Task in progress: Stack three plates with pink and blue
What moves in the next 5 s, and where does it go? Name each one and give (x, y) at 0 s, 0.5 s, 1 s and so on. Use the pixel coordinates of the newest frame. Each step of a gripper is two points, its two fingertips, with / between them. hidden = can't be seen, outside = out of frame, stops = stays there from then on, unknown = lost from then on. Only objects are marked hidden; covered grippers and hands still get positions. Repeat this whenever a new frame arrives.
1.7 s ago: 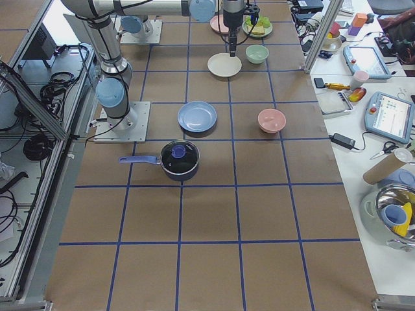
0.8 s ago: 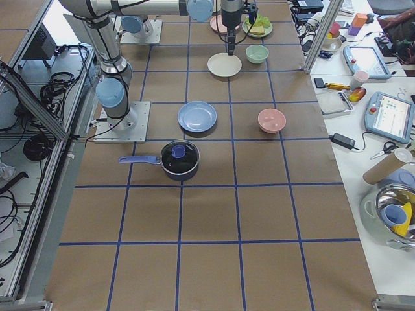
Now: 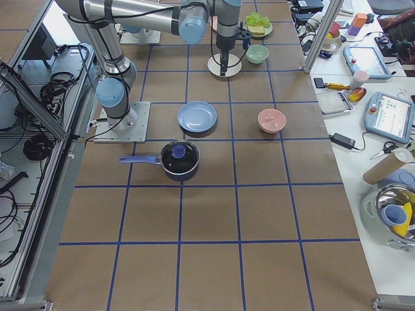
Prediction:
robot's right gripper: (223, 60)/(223, 74) (219, 87)/(219, 102) (212, 105)/(212, 119) (203, 114)/(202, 128) (200, 118)/(198, 133) (199, 122)/(197, 135) (198, 126)/(196, 137) (196, 130)/(196, 135) (196, 132)/(196, 133) (198, 130)/(198, 131) (201, 126)/(201, 126)

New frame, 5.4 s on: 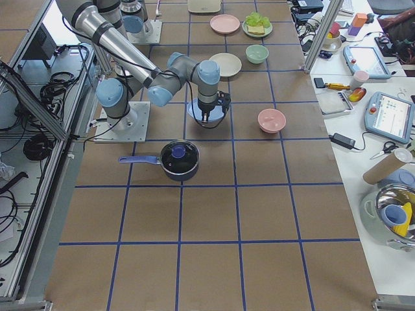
blue plate: (206, 109) (213, 100) (218, 92) (221, 88) stops
pink plate: (225, 24) (225, 24) (225, 24) (225, 24) (226, 24) (227, 24) (228, 24) (227, 27) (227, 35) (226, 52) (225, 59)
robot's left gripper: outside outside (221, 2)/(221, 9) (221, 16)/(220, 25) (224, 25)/(222, 33) (225, 31)/(224, 36) (226, 32)/(226, 32) (228, 31)/(228, 31) (226, 41)/(226, 41) (227, 60)/(227, 60) (225, 65)/(226, 66)
robot's right gripper: (206, 121)/(206, 122) (214, 112)/(214, 112) (219, 104)/(219, 105) (222, 99)/(222, 100) stops

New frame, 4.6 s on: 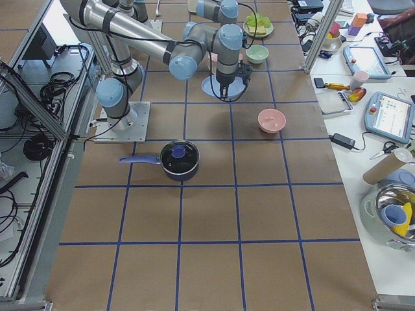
blue plate: (223, 86) (223, 86) (225, 82) (229, 72) (232, 62) (232, 60) (231, 60) (230, 60) (228, 60) stops
pink plate: (226, 55) (224, 60) (224, 64) stops
robot's left gripper: (228, 62)/(228, 63) (225, 62)/(226, 66) (225, 41)/(224, 51) (223, 17)/(222, 26) outside/(217, 4) outside stops
robot's right gripper: (223, 98)/(223, 99) (223, 98)/(223, 99) (223, 94)/(223, 95) (224, 78)/(224, 79) (228, 70)/(227, 70) (228, 66)/(228, 67) (226, 67)/(226, 67) (224, 67)/(224, 68) stops

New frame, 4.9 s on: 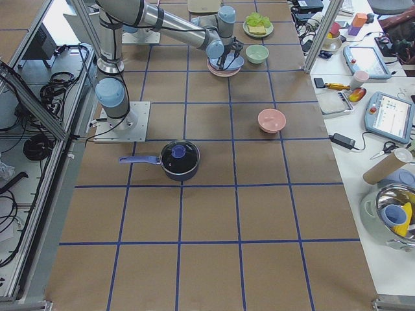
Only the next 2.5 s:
robot's right gripper: (221, 68)/(221, 69) (225, 64)/(222, 71) (241, 57)/(237, 69) (251, 48)/(249, 61) (235, 42)/(234, 55) (230, 43)/(231, 56)

